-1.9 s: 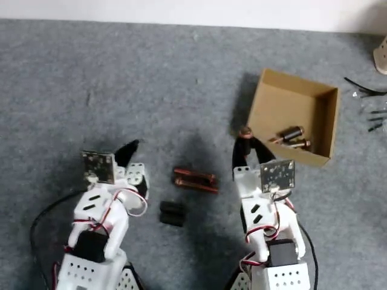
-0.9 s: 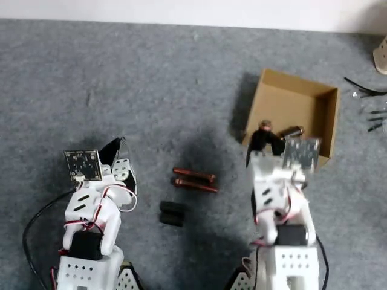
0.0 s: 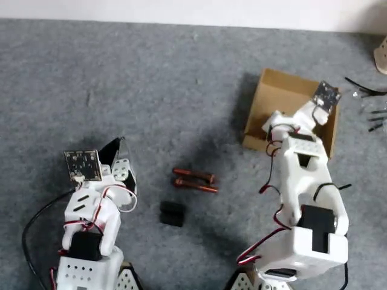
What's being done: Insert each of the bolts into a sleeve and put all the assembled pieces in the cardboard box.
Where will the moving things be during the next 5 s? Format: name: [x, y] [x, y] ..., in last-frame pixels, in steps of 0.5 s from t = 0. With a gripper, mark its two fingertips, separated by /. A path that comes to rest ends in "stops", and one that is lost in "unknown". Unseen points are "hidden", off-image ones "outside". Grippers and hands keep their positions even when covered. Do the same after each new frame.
copper bolt: [195, 175] [195, 175] [195, 175] [195, 175] [195, 175] [195, 167] [196, 161] [199, 159] stops
copper bolt: [196, 185] [196, 185] [196, 185] [196, 185] [196, 185] [195, 181] [208, 177] [238, 177] [252, 184] hidden hidden
right gripper: [273, 126]/[283, 135] [233, 142]/[249, 142] [193, 158]/[214, 149] [191, 188]/[204, 175] [193, 192]/[202, 179] [194, 186]/[201, 179] [205, 178]/[212, 173] [229, 169]/[238, 165] [240, 168]/[250, 170] [240, 175]/[253, 177] [235, 187]/[248, 186]

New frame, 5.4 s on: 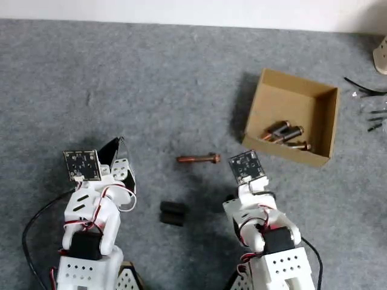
copper bolt: hidden hidden [241, 210] [241, 206] [239, 192] [230, 180] stops
left gripper: [118, 138]/[122, 138] [118, 138]/[122, 138] [118, 138]/[122, 138] [118, 138]/[122, 138] [118, 138]/[122, 138] [118, 138]/[122, 138] [118, 138]/[122, 138] [118, 138]/[122, 138] [100, 138]/[105, 137] [93, 138]/[98, 137] [96, 137]/[101, 137]
right gripper: [230, 197]/[241, 195] [236, 196]/[246, 195] [233, 201]/[244, 199] [233, 198]/[243, 196] [232, 185]/[243, 183] [225, 174]/[236, 172] [224, 176]/[239, 173] [213, 176]/[229, 170] [185, 198]/[197, 187] [177, 209]/[189, 196] [181, 205]/[193, 193]

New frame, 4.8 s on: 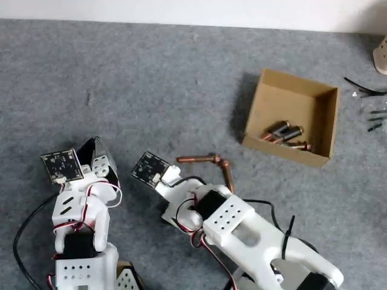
left gripper: [93, 138]/[98, 137] [101, 136]/[106, 137] [121, 141]/[126, 142] [132, 144]/[137, 145] [131, 154]/[137, 155] [136, 158]/[143, 161] [146, 155]/[155, 161] [159, 150]/[172, 162] [196, 146]/[202, 168] [198, 151]/[203, 169] [199, 154]/[202, 164]
right gripper: [174, 213]/[185, 199] [192, 194]/[205, 184] [207, 180]/[222, 173] [212, 182]/[228, 176] [213, 186]/[229, 180] [217, 182]/[233, 177] [225, 176]/[241, 172] [235, 170]/[252, 168] [247, 164]/[264, 165] stops

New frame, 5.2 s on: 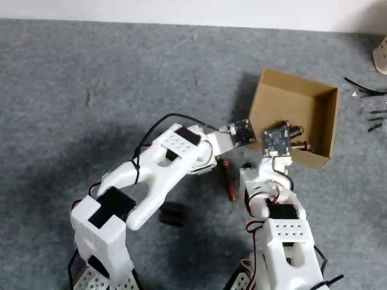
copper bolt: hidden hidden hidden hidden [100, 136] [94, 130] stops
black sleeve: [172, 219] [172, 219] [172, 219] [172, 219] [172, 219] [172, 219] [172, 219] hidden hidden [169, 228] [169, 228]
left gripper: [200, 155]/[201, 163] [191, 152]/[194, 159] [182, 150]/[186, 156] [151, 145]/[156, 149] [96, 137]/[104, 137] [91, 129]/[100, 128] stops
right gripper: [247, 164]/[264, 165] [247, 162]/[265, 163] [248, 160]/[265, 160] [245, 159]/[263, 159] [230, 165]/[246, 161] [181, 187]/[193, 174] [169, 208]/[180, 194] [169, 214]/[178, 198] [168, 216]/[176, 200] [168, 215]/[176, 203] [174, 208]/[182, 198]

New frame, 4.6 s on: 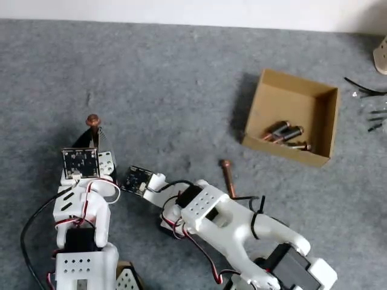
copper bolt: [94, 130] [94, 130] [107, 132] [133, 135] [142, 133] [143, 128] [145, 123] [148, 124] [153, 129] [161, 138] [153, 134]
black sleeve: hidden hidden [180, 192] [177, 169] [178, 152] [175, 154] [172, 156] [172, 157] [173, 156] [178, 155] [177, 155]
left gripper: [91, 129]/[100, 128] [91, 129]/[100, 128] [104, 129]/[113, 129] [130, 130]/[139, 132] [138, 130]/[147, 131] [138, 126]/[146, 124] [138, 121]/[145, 117] [140, 121]/[147, 116] [145, 124]/[153, 120] [154, 132]/[162, 129] [145, 127]/[152, 124]
right gripper: [169, 215]/[176, 204] [175, 206]/[184, 196] [176, 194]/[185, 184] [172, 172]/[183, 162] [172, 157]/[183, 146] [169, 159]/[180, 148] [166, 161]/[177, 150] [166, 161]/[176, 150] [167, 160]/[178, 149] [171, 158]/[181, 147] [171, 158]/[181, 147]

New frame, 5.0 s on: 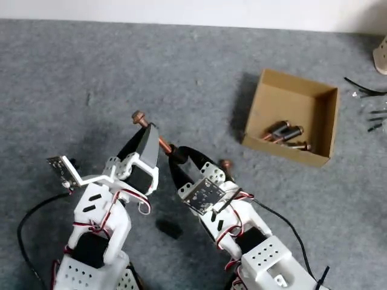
copper bolt: [153, 134] [162, 139] [171, 145] [180, 151] [187, 150] [201, 144] [229, 138] [256, 121] [272, 95] hidden hidden
black sleeve: [177, 155] [179, 154] [180, 153] [182, 152] [187, 150] [201, 143] [229, 138] [256, 121] [272, 95] hidden hidden
left gripper: [145, 127]/[152, 124] [153, 135]/[173, 138] [161, 142]/[193, 152] [169, 149]/[213, 166] [146, 135]/[184, 139] [132, 138]/[151, 137] [126, 139]/[131, 140] [120, 138]/[125, 139] stops
right gripper: [171, 158]/[181, 147] [173, 157]/[184, 147] [175, 156]/[186, 146] [177, 155]/[188, 145] [181, 154]/[193, 144] [193, 146]/[206, 137] [221, 138]/[235, 134] [249, 121]/[263, 120] [265, 100]/[279, 102] [267, 111]/[281, 114] [248, 125]/[265, 125]

